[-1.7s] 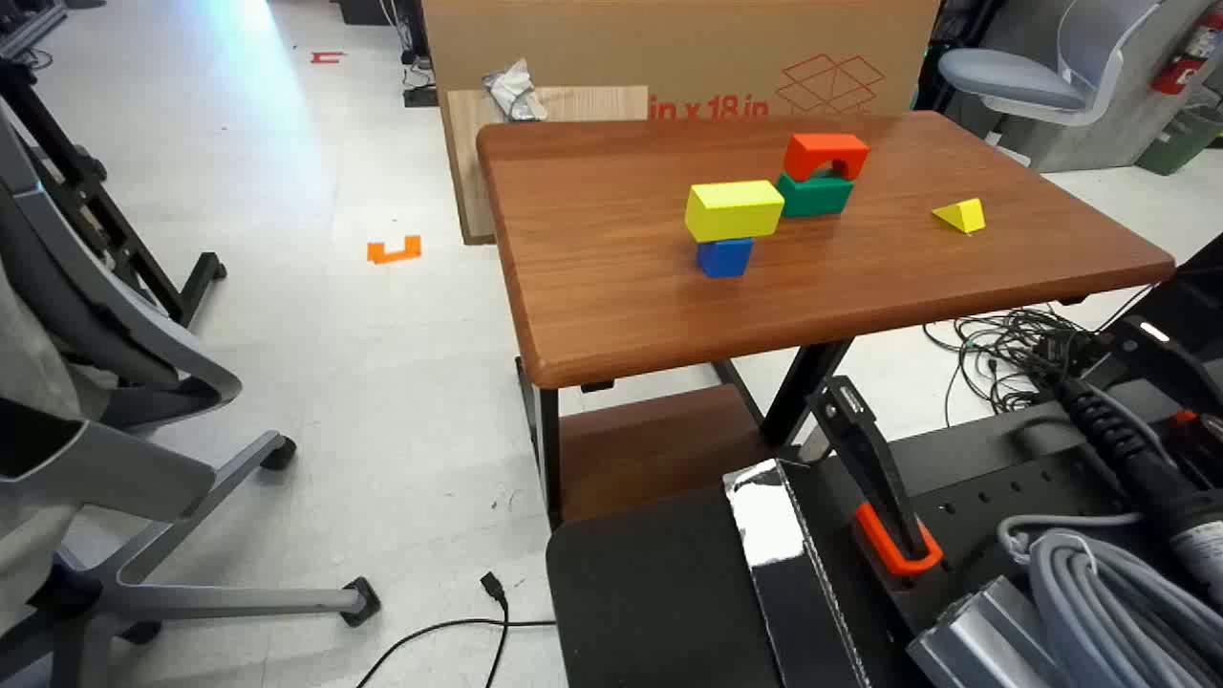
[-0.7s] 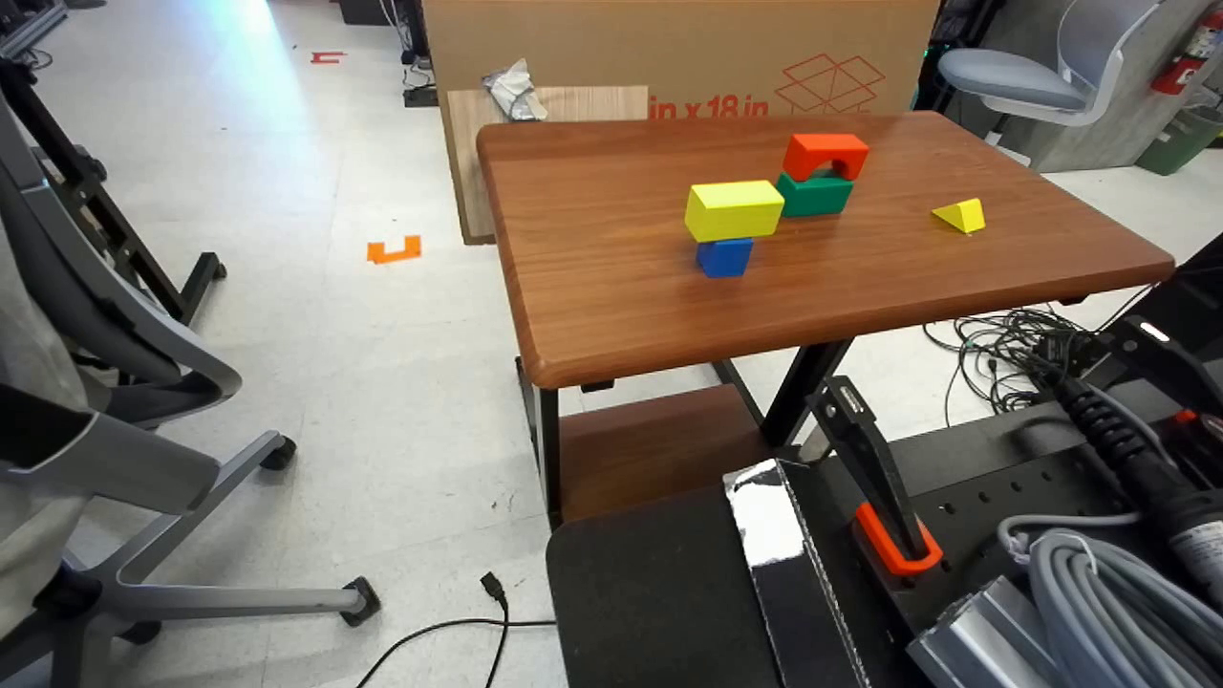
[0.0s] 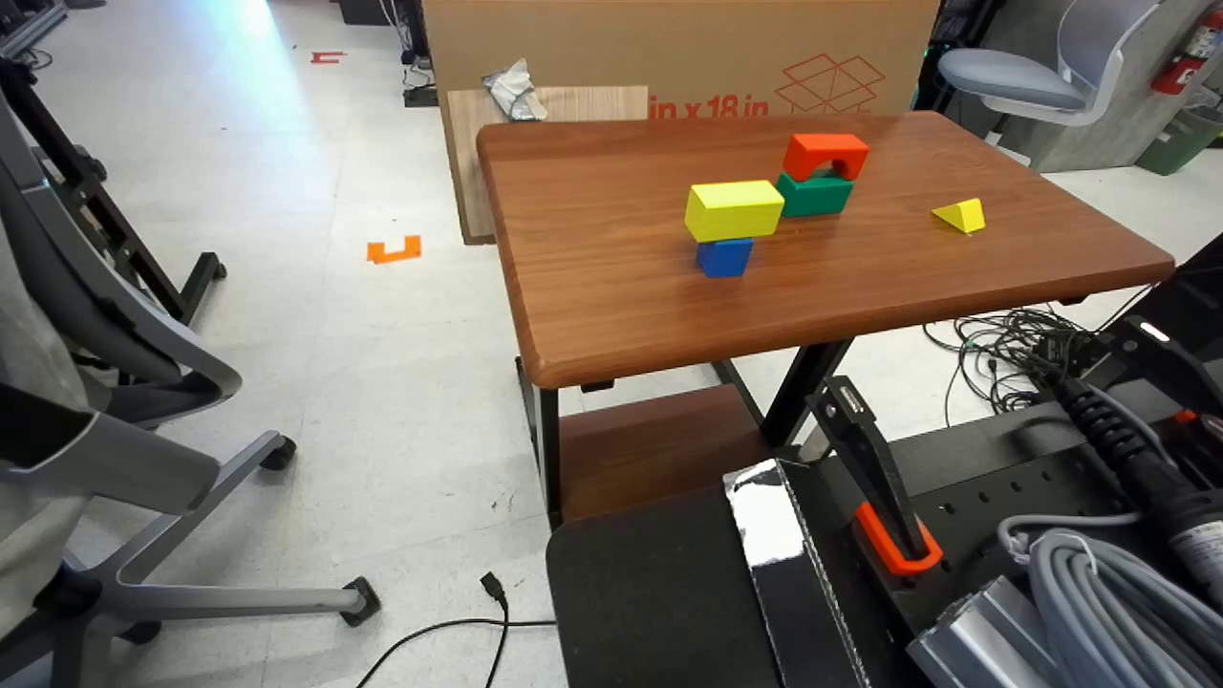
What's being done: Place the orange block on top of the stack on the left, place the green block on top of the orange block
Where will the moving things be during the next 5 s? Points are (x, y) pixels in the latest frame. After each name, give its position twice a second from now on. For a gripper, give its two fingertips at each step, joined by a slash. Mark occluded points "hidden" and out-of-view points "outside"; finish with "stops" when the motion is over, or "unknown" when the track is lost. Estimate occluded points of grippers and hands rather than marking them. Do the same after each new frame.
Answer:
orange arch block: (826, 157) (826, 157) (826, 157) (826, 157) (826, 157) (826, 157) (826, 157) (826, 157) (825, 155) (845, 138) (856, 102)
gripper: outside outside outside (1117, 86)/(1006, 90) (990, 113)/(890, 116) (924, 131)/(825, 134) (880, 134)/(784, 137) (870, 142)/(777, 146) (847, 159)/(784, 162) (868, 144)/(802, 149) (898, 99)/(822, 108)

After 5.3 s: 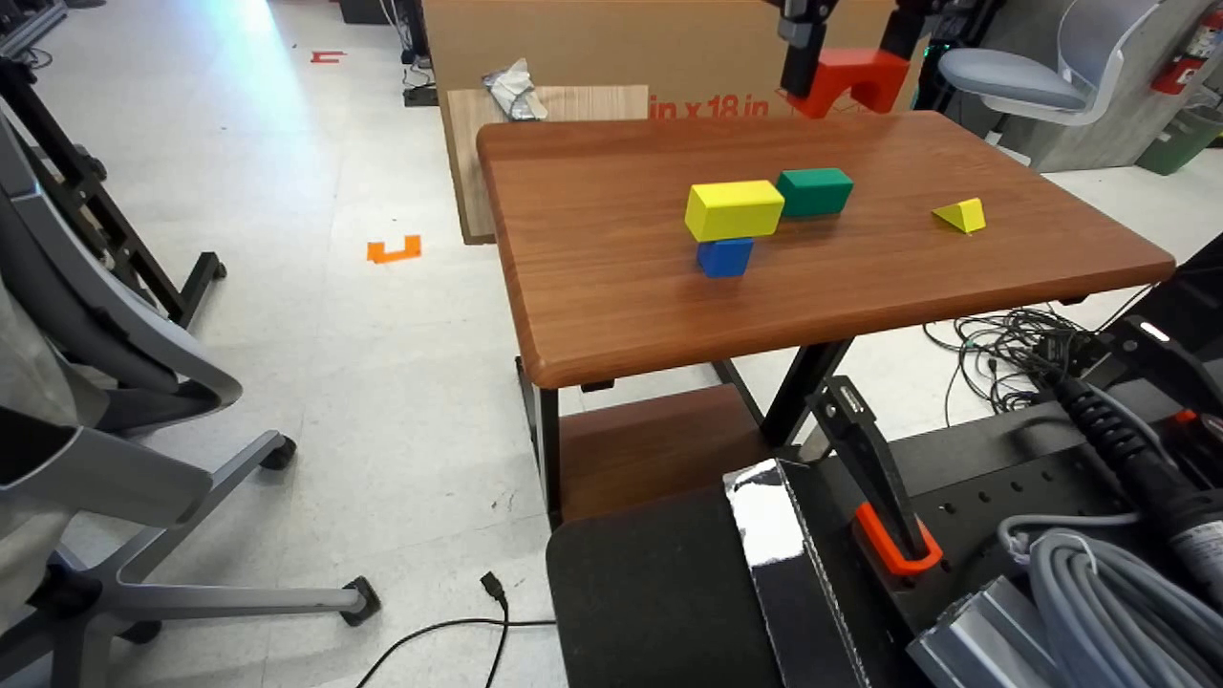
orange arch block: (847, 82) (804, 104) (764, 143) (750, 165) stops
green rectangular block: (814, 191) (814, 191) (814, 191) (814, 191) (814, 191) (814, 191) (814, 191) (814, 191) (814, 191) (811, 191) (829, 171)
gripper: (878, 85)/(799, 95) (834, 104)/(753, 115) (796, 144)/(717, 156) (780, 170)/(699, 183) (801, 148)/(690, 164) (906, 88)/(801, 106) (936, 123)/(843, 144) (898, 156)/(815, 175) (869, 173)/(790, 189) (837, 186)/(780, 198) (844, 175)/(789, 185)

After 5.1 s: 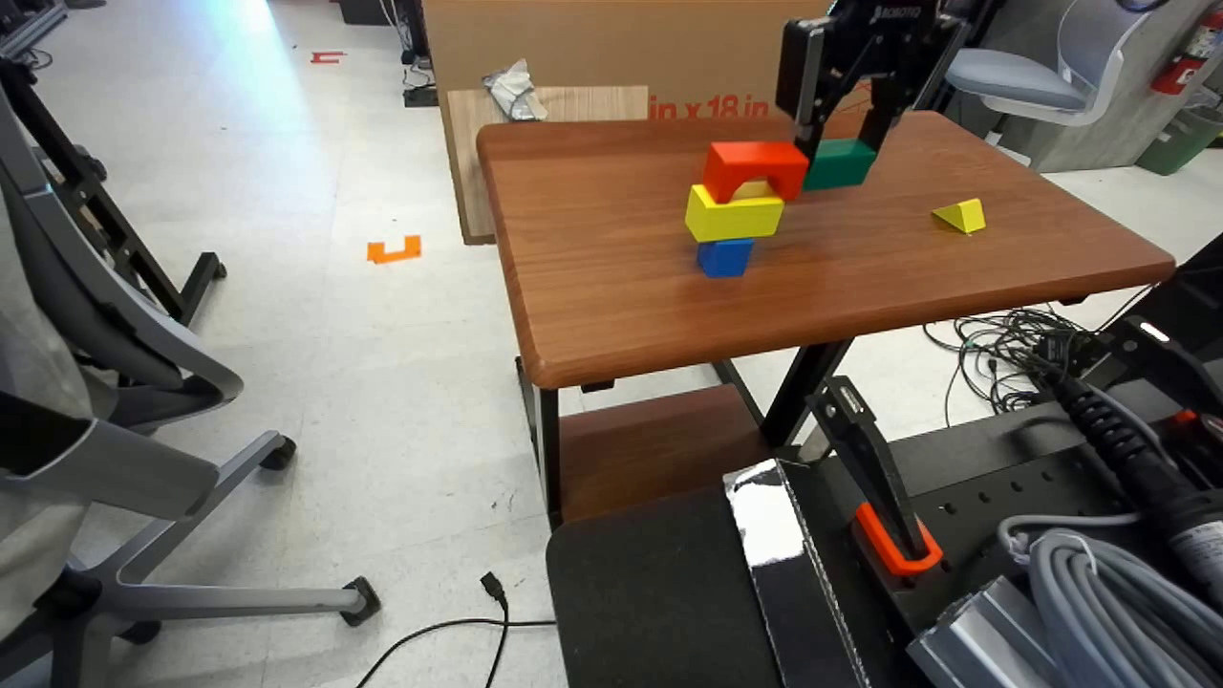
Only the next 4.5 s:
green rectangular block: (835, 164) (891, 60) (859, 42) (832, 49) (809, 65) (787, 92) (781, 111) (779, 126) stops
gripper: (859, 159)/(802, 169) (926, 58)/(856, 60) (897, 35)/(819, 36) (860, 48)/(774, 49) (850, 59)/(758, 59) (831, 96)/(739, 100) (823, 106)/(732, 112) (822, 122)/(731, 129) (829, 110)/(715, 118) (913, 60)/(780, 76)

